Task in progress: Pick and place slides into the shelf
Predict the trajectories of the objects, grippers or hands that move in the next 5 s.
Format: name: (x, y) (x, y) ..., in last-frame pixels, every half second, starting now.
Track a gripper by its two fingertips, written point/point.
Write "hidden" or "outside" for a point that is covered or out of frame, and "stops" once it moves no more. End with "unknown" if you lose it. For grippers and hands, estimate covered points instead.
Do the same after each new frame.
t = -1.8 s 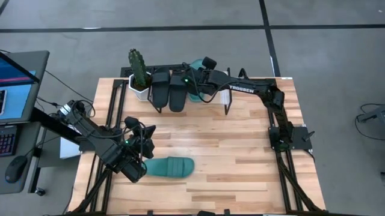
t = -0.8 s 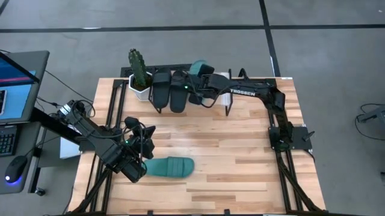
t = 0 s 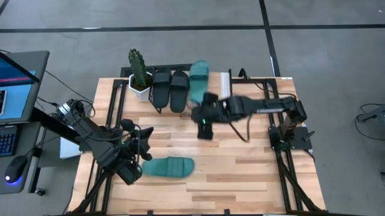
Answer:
robot's left gripper: (153, 127)/(153, 127) (148, 135)/(148, 135) (157, 163)/(157, 163) (161, 155)/(161, 155) (165, 149)/(165, 149) (166, 158)/(166, 158) (164, 159)/(164, 159) (164, 158)/(164, 158) (163, 152)/(163, 152) stops
robot's right gripper: (197, 122)/(198, 113) (205, 160)/(205, 152) (215, 154)/(217, 147) (223, 162)/(226, 156) (226, 164)/(229, 158) (228, 169)/(231, 163) (207, 169)/(210, 164) (197, 179)/(197, 174) (193, 181)/(192, 176) (190, 176)/(189, 172) (186, 156)/(187, 152)

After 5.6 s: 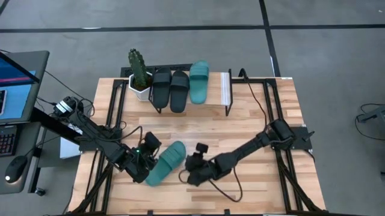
teal slide sandal: (165, 163) (165, 163) (165, 163) (165, 163) (167, 162) (171, 158) (175, 154) stops
robot's left gripper: (162, 143)/(161, 143) (156, 138)/(156, 138) (148, 150)/(148, 150) stops
robot's right gripper: (186, 162)/(187, 157) (172, 178)/(172, 172) (163, 175)/(163, 170) (162, 175)/(162, 170) (168, 170)/(169, 166) (177, 155)/(179, 151) (185, 161)/(186, 157) (198, 172)/(196, 168) (195, 170)/(193, 165) (195, 174)/(193, 170) (194, 177)/(192, 173)

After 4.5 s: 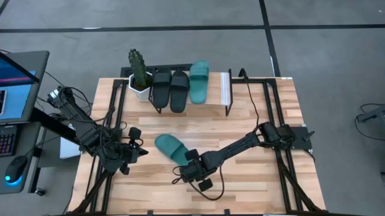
teal slide sandal: (176, 152) (177, 152) (177, 152) (176, 152) (182, 149) (188, 147) (192, 150) (192, 161) (197, 166) (195, 158) (192, 118)
robot's right gripper: (195, 174)/(193, 170) (194, 177)/(192, 173) (195, 172)/(193, 168) (192, 164)/(191, 160) (191, 154)/(191, 153) (194, 159)/(194, 159) (210, 168)/(210, 168) (208, 178)/(208, 178) (215, 184)/(215, 184) (213, 181)/(213, 181) (205, 144)/(205, 144)

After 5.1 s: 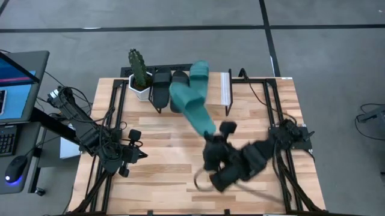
teal slide sandal: (192, 109) (200, 104) (205, 105) (204, 126) (203, 134) (203, 134) (204, 132) (205, 129) (207, 127) stops
robot's right gripper: (204, 133)/(204, 133) (206, 92)/(206, 92) (208, 84)/(208, 84) (207, 90)/(207, 90) (203, 116)/(203, 116) (222, 147)/(222, 147) (207, 162)/(209, 156) (202, 160)/(203, 151) (205, 152)/(205, 145) (203, 150)/(204, 144) (210, 146)/(211, 142)

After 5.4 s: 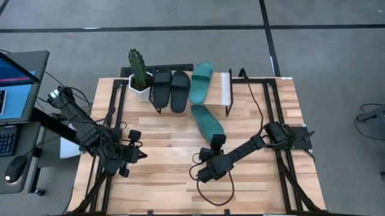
teal slide sandal: (208, 123) (206, 123) (206, 122) (206, 122) (206, 122) (207, 124) (206, 150) (206, 171) (213, 169) (218, 163) (217, 159)
robot's right gripper: (212, 144)/(213, 139) (219, 141)/(221, 136) (214, 151)/(215, 145) (215, 146)/(216, 139) (216, 139)/(217, 133) (218, 134)/(219, 133) (221, 154)/(221, 152) (227, 172)/(227, 170) (228, 165)/(229, 163) (232, 156)/(234, 151) (229, 148)/(231, 139)

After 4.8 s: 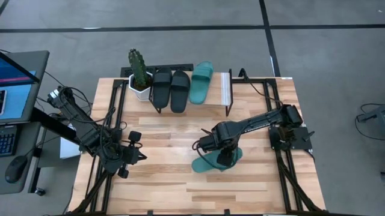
teal slide sandal: (217, 160) (216, 158) (214, 156) (212, 150) (211, 146) stops
robot's right gripper: (230, 153)/(233, 145) (227, 146)/(230, 137) (224, 148)/(227, 139) (226, 140)/(229, 133) (218, 150)/(221, 142) (203, 165)/(203, 157) (193, 169)/(195, 165) (192, 172)/(194, 168) (191, 173)/(193, 169) (195, 165)/(197, 161) (194, 162)/(196, 158)

